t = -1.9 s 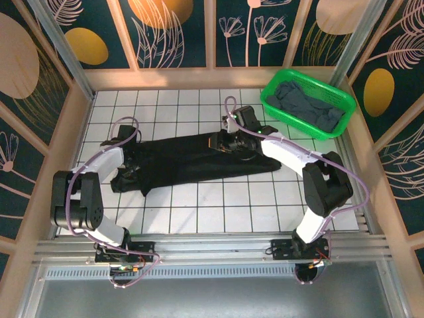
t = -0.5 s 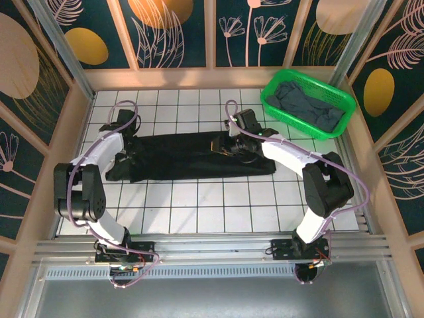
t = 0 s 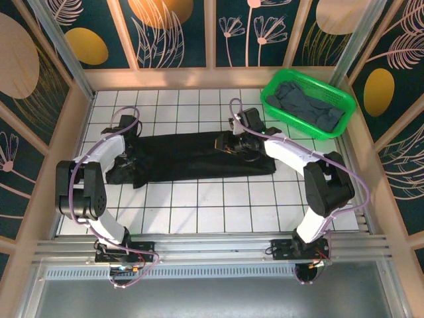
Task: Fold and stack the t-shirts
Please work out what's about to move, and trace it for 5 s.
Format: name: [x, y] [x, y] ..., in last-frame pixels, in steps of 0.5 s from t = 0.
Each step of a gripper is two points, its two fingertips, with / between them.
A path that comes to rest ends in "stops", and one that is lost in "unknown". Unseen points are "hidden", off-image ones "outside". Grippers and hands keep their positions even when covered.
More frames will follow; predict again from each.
black t-shirt: [191, 158] [191, 158] [191, 158] [190, 158] [189, 157] [189, 156] [196, 154] [203, 154] stops
robot's left gripper: [129, 162]/[132, 161] [132, 162]/[134, 161] [128, 155]/[128, 155] [124, 153]/[124, 153] [117, 152]/[129, 148] [126, 155]/[133, 151] [136, 149]/[141, 144] [171, 109]/[176, 105] [194, 100]/[200, 93] [177, 116]/[185, 109] [167, 210]/[176, 205]
robot's right gripper: [217, 146]/[221, 148] [216, 146]/[221, 147] [216, 146]/[221, 147] [217, 145]/[221, 147] [231, 143]/[234, 144] [250, 136]/[250, 136] [255, 150]/[255, 150] [241, 188]/[241, 188] [216, 201]/[216, 201] [228, 200]/[237, 201] [228, 211]/[235, 211]

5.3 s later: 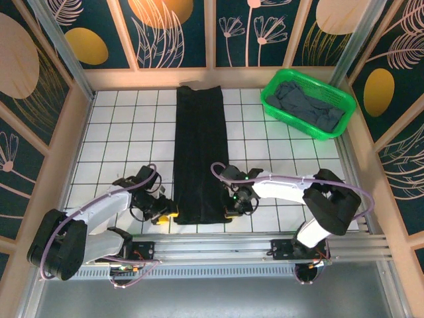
black t-shirt: [201, 156] [202, 161] [202, 153] [201, 138] [202, 134] stops
robot's left gripper: [169, 220]/[176, 215] [179, 223]/[181, 222] [180, 202]/[180, 202] [177, 157]/[177, 157] [177, 143]/[177, 143] [166, 145]/[176, 137] [176, 176]/[182, 168] [176, 176]/[181, 170] [177, 170]/[179, 167] [171, 173]/[178, 167] [182, 168]/[182, 168]
robot's right gripper: [229, 216]/[230, 216] [230, 223]/[230, 223] [228, 203]/[229, 203] [227, 154]/[227, 154] [227, 140]/[227, 140] [227, 131]/[237, 136] [225, 160]/[237, 166] [223, 165]/[234, 171] [225, 169]/[225, 169] stops

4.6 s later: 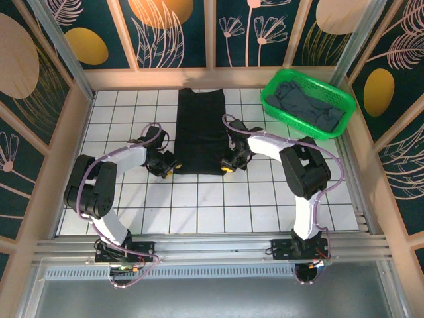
black t-shirt: [202, 133] [201, 132] [199, 127] [197, 139] [197, 141] [196, 134] [196, 131] [197, 129] [197, 129] [198, 128] [179, 122]
robot's left gripper: [172, 173]/[178, 167] [182, 165]/[182, 165] [176, 135]/[176, 135] [174, 184]/[174, 184] [168, 178]/[168, 178] [165, 133]/[165, 133] [171, 111]/[173, 108] [161, 122]/[168, 113] [190, 159]/[194, 142] [194, 154]/[195, 140] [180, 135]/[180, 135]
robot's right gripper: [225, 169]/[225, 169] [226, 168]/[226, 168] [228, 128]/[228, 128] [226, 178]/[226, 178] [222, 177]/[222, 177] [223, 132]/[223, 132] [224, 106]/[229, 112] [233, 119]/[242, 125] [229, 132]/[239, 139] [229, 130]/[239, 139] [231, 124]/[241, 133]

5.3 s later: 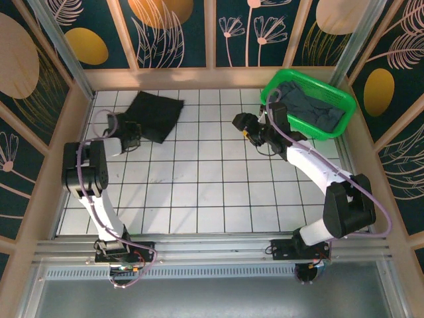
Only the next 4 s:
black t-shirt: [151, 117] [117, 118] [118, 115] stops
robot's left gripper: [140, 130]/[140, 130] [111, 133]/[111, 133] [112, 125]/[112, 125] [115, 135]/[116, 125] [88, 117]/[95, 94] [88, 165]/[107, 149] [98, 157]/[118, 145] [108, 150]/[130, 143] [107, 150]/[130, 143]
robot's right gripper: [234, 122]/[243, 132] [234, 123]/[243, 132] [232, 122]/[240, 131] [229, 117]/[238, 127] [245, 97]/[259, 110] [288, 136]/[310, 146] [290, 140]/[312, 146] stops

